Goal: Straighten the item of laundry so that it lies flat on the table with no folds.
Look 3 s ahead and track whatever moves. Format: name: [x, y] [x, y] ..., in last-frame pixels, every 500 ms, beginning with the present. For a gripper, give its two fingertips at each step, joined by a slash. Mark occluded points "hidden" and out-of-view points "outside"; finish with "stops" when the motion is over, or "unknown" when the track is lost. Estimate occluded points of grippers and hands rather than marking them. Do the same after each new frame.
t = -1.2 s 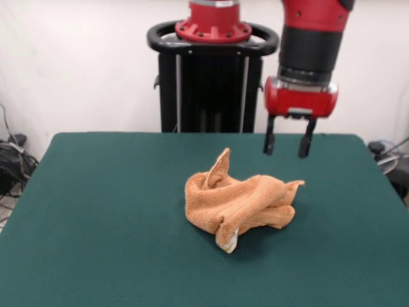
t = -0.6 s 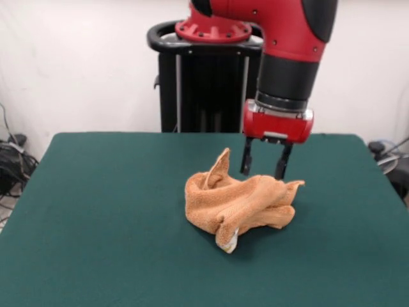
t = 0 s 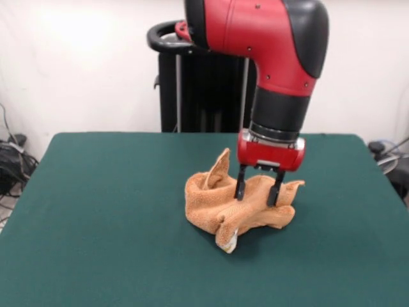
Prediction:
orange towel: [238, 203] [237, 203] [237, 204] [240, 203] [246, 194] [244, 183] [239, 178]
gripper: [269, 202]/[246, 198] [258, 208]/[236, 205] [256, 212]/[234, 208] [250, 214]/[250, 214] [262, 199]/[262, 199] [260, 163]/[260, 163] [184, 140]/[184, 140]

